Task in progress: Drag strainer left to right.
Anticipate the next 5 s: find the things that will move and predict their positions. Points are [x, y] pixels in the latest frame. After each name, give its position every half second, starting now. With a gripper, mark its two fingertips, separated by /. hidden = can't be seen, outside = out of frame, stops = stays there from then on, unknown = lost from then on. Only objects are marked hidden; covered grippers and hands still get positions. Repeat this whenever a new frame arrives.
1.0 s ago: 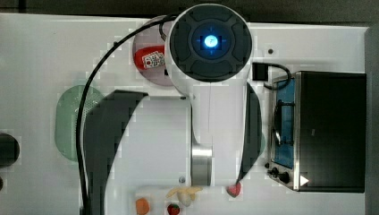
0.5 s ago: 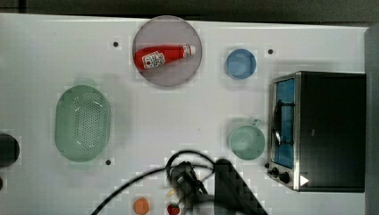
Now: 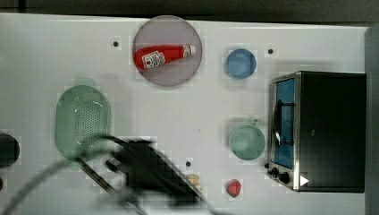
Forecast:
green oval strainer: [83, 122] [83, 122] [83, 122] [83, 122] [85, 122] [98, 123] [117, 122] [147, 124] [170, 130] [186, 131] [208, 132]
gripper: [177, 185]/[142, 149] [99, 151]/[72, 128] [81, 146]/[65, 121] [96, 137]/[92, 112] [102, 142]/[100, 118] [115, 138]/[115, 114] [137, 136]/[139, 112] [164, 142]/[166, 118] [181, 144]/[183, 121] [199, 145]/[200, 122] [220, 145]/[223, 123]

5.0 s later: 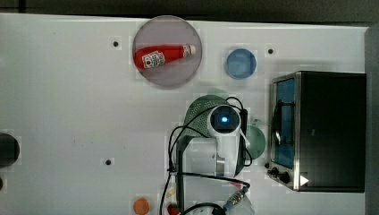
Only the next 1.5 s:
gripper: [221, 145]/[224, 123] [222, 145]/[218, 122] [219, 140]/[205, 109] [231, 148]/[202, 112]

